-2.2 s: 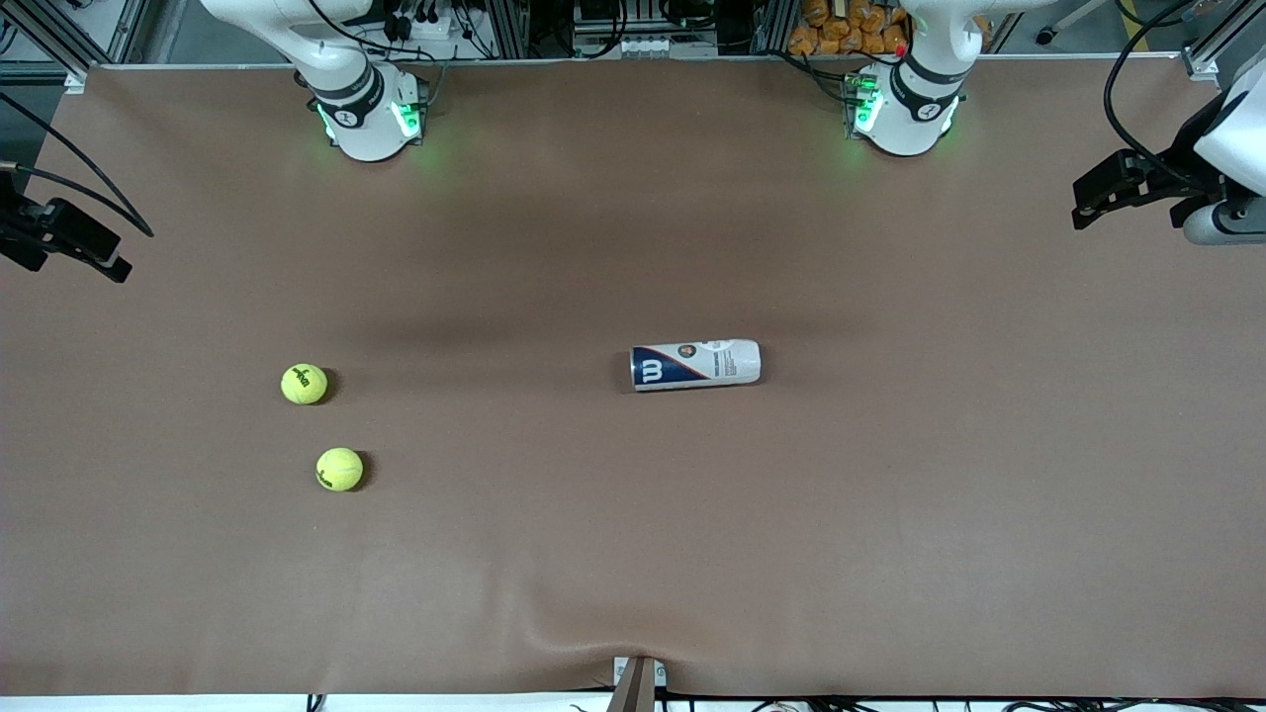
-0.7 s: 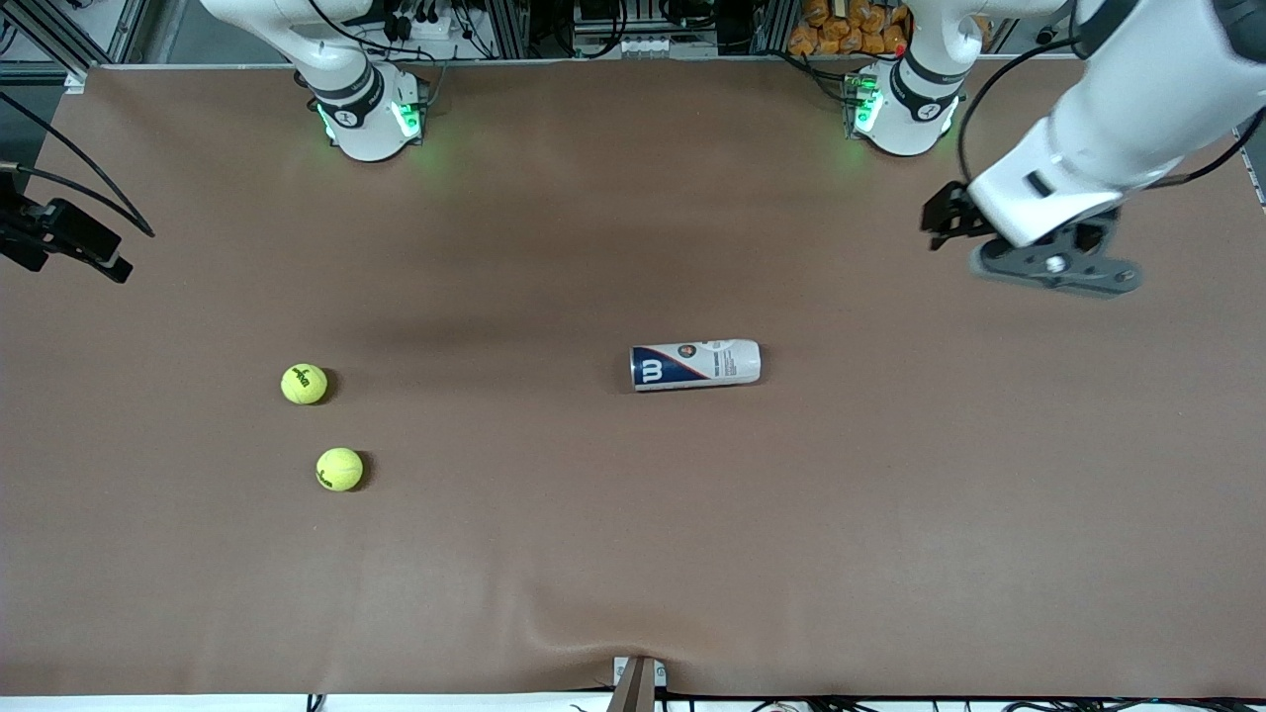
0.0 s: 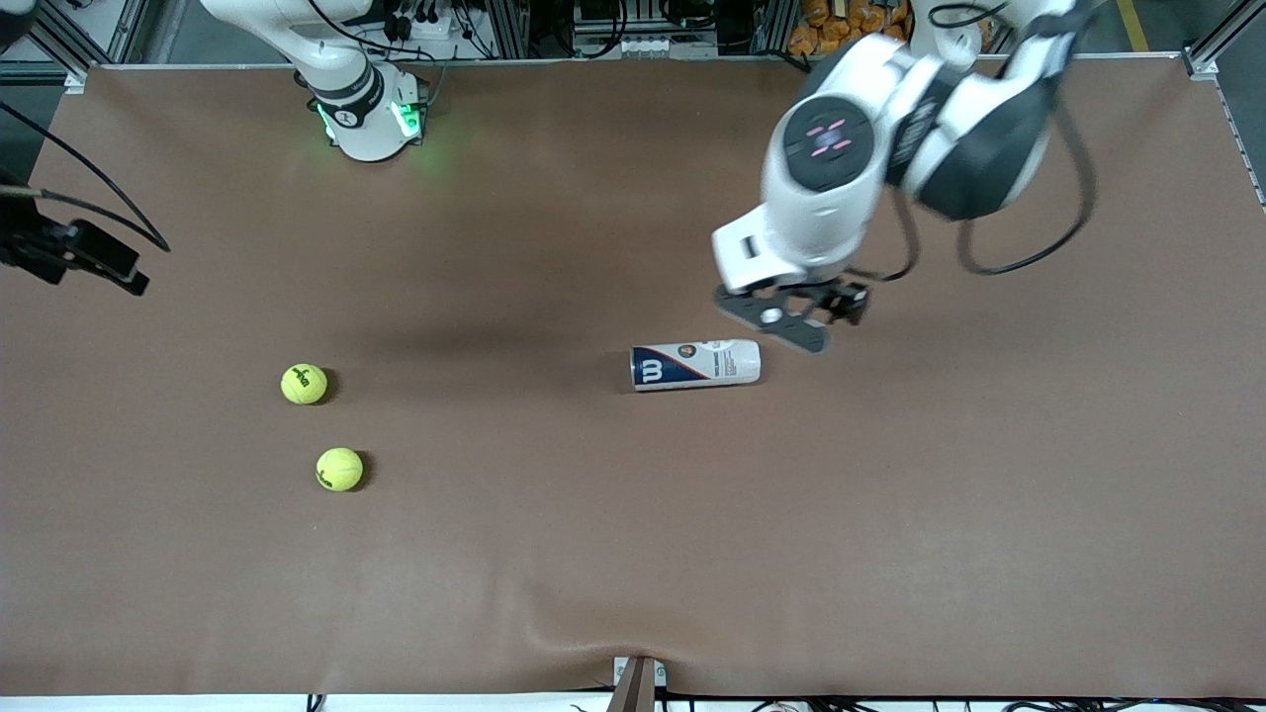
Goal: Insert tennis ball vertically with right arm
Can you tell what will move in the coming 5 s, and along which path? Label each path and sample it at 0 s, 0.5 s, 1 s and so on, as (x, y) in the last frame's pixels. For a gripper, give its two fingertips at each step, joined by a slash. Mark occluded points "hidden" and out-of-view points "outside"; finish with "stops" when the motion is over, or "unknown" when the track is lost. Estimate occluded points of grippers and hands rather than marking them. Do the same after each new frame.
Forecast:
robot's left gripper: (766, 286)/(830, 317) (735, 316)/(777, 359) (726, 330)/(754, 377) (723, 334)/(742, 382) (720, 332)/(735, 379) (727, 335)/(738, 383) stops
robot's right gripper: (66, 278)/(142, 288) (134, 326)/(204, 335) (202, 370)/(268, 376) (240, 420)/(302, 425) (286, 461)/(343, 464) (298, 477)/(353, 480) (309, 477)/(362, 480) (310, 476)/(363, 479) (311, 474)/(364, 477) (315, 473)/(360, 476) (313, 475)/(350, 478)

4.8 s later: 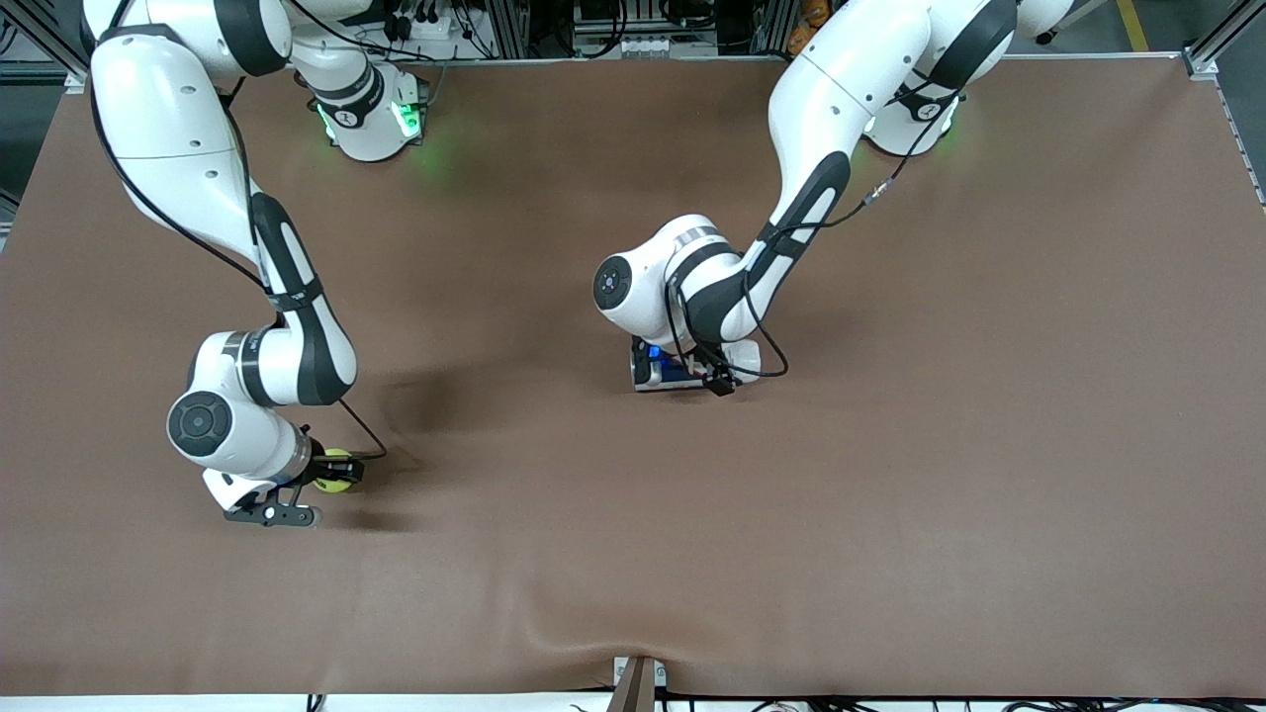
yellow tennis ball: (334, 471) (327, 471) (280, 457) (196, 402) (123, 334) (92, 307) stops
white and blue tennis ball can: (694, 364) (694, 364) (694, 364) (694, 364) (693, 364) (687, 364) (638, 362) (592, 371) (560, 372) stops
robot's left gripper: (733, 336)/(741, 383) (736, 338)/(743, 385) (739, 342)/(745, 385) (739, 344)/(744, 384) (738, 346)/(744, 384) (731, 346)/(736, 385) (681, 346)/(689, 382) (627, 359)/(642, 393) (592, 361)/(613, 392) (566, 362)/(591, 392) (565, 369)/(591, 400)
robot's right gripper: (314, 475)/(351, 477) (306, 475)/(344, 478) (264, 461)/(305, 468) (173, 401)/(221, 412) (98, 337)/(153, 345) (72, 313)/(128, 319) stops

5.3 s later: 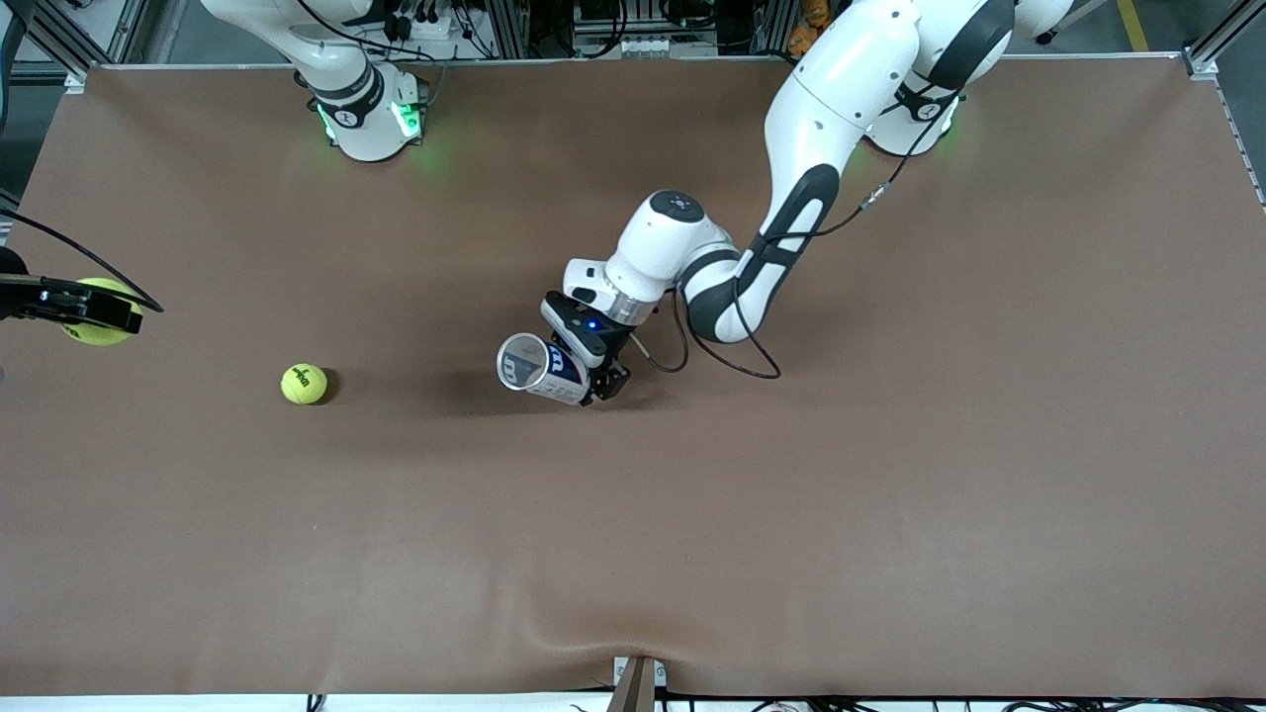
yellow tennis ball: (101, 311) (101, 311) (101, 311) (105, 312) (122, 314) (231, 338) (337, 363) (432, 377) (503, 370) (555, 361) (567, 361)
white and blue tennis ball can: (550, 370) (558, 370) (566, 370) (575, 372) stops
robot's right gripper: (80, 317)/(136, 324) (81, 317)/(136, 324) (81, 317)/(137, 324) (84, 317)/(140, 324) (99, 319)/(155, 325) (200, 338)/(253, 350) (317, 365)/(363, 385) (409, 378)/(450, 402) (499, 360)/(538, 384) (533, 350)/(571, 372) (538, 347)/(578, 370)

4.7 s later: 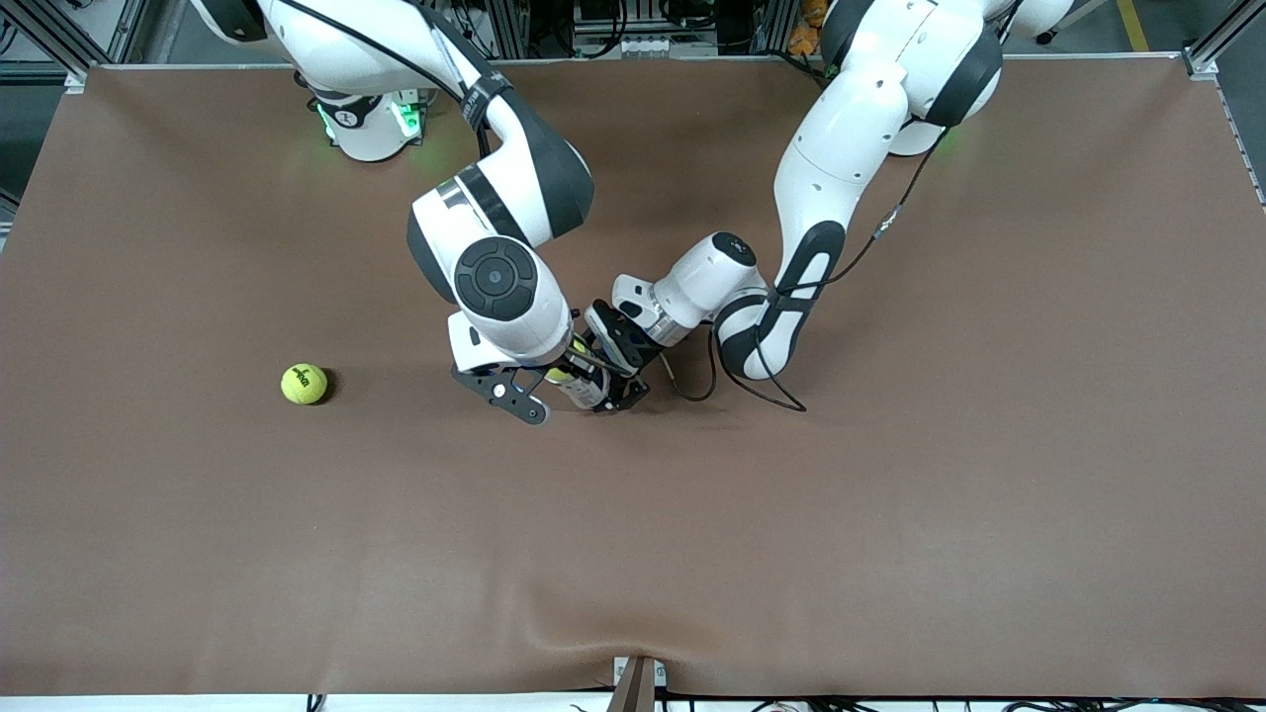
yellow tennis ball: (564, 360) (570, 362) (589, 393) (589, 394) stops
robot's right gripper: (539, 348)/(577, 370) (533, 343)/(584, 372) (524, 346)/(577, 377) (410, 331)/(473, 354) (242, 337)/(309, 349) (178, 361)/(248, 371) (224, 386)/(285, 391) (235, 392)/(291, 393) (251, 392)/(305, 394) (262, 381)/(314, 385) (269, 378)/(319, 385)

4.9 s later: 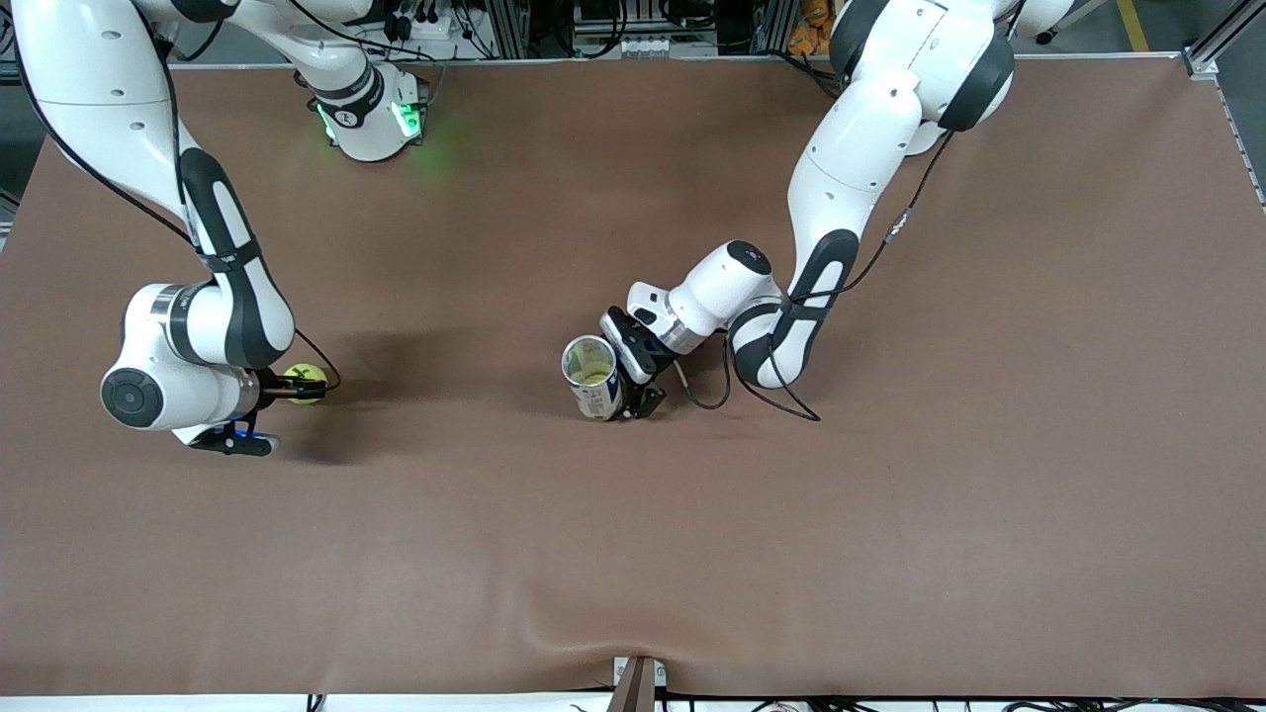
yellow tennis ball: (305, 384) (302, 383) (282, 380) (262, 377) (297, 366) (363, 355) (441, 360) (526, 358) (565, 358) (579, 361) (585, 367)
robot's right gripper: (267, 379)/(317, 385) (276, 378)/(321, 385) (281, 380)/(316, 384) (243, 375)/(283, 379) (251, 358)/(297, 364) (335, 344)/(380, 357) (427, 348)/(468, 368) (520, 346)/(557, 369) (549, 340)/(585, 364) (558, 339)/(593, 363) (557, 337)/(605, 374)

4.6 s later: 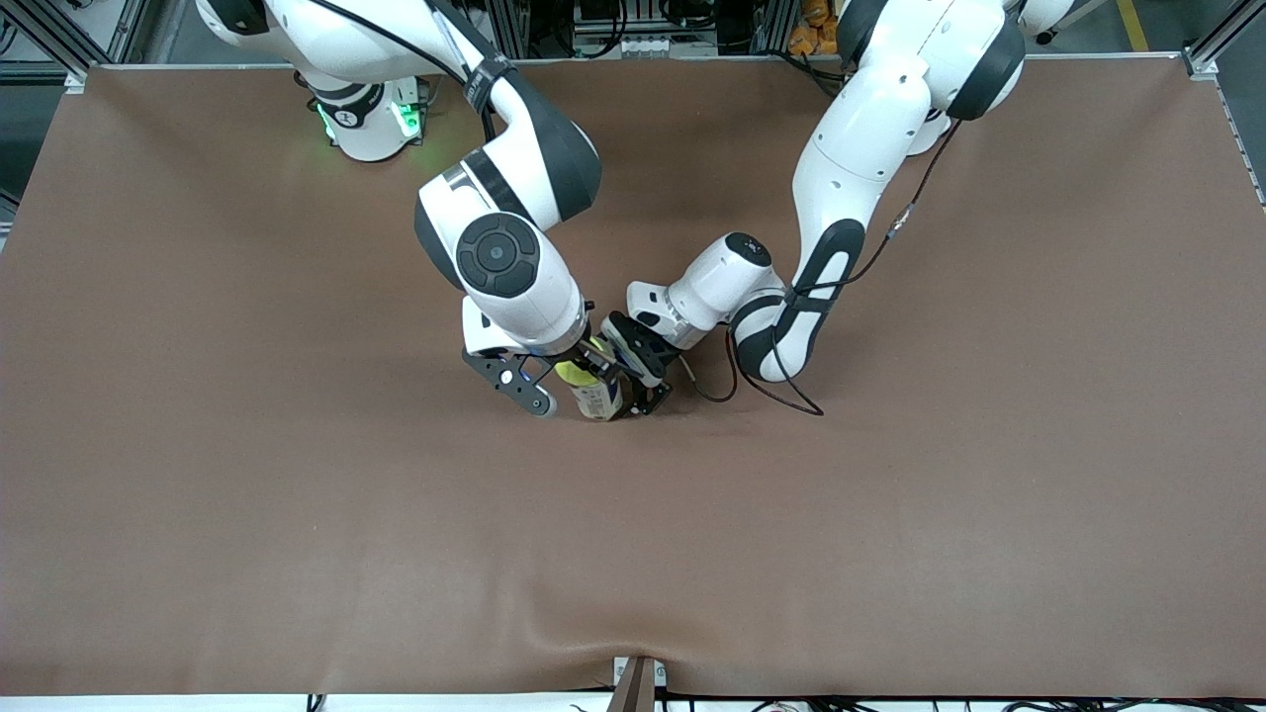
robot's left gripper: (592, 372)/(622, 412) (592, 371)/(622, 412) (592, 371)/(622, 412) (601, 361)/(632, 402) (625, 356)/(661, 397) (607, 334)/(650, 374) (563, 286)/(610, 328) (551, 276)/(612, 307) (555, 271)/(625, 285) (577, 258)/(651, 260) (633, 258)/(710, 256)
robot's right gripper: (559, 341)/(599, 370) (557, 337)/(605, 375) (550, 338)/(598, 376) (415, 329)/(469, 369) (180, 318)/(242, 351) (70, 319)/(136, 347) (78, 320)/(145, 347) (69, 321)/(137, 347) (71, 311)/(139, 330) (99, 303)/(165, 314) (97, 305)/(164, 314)

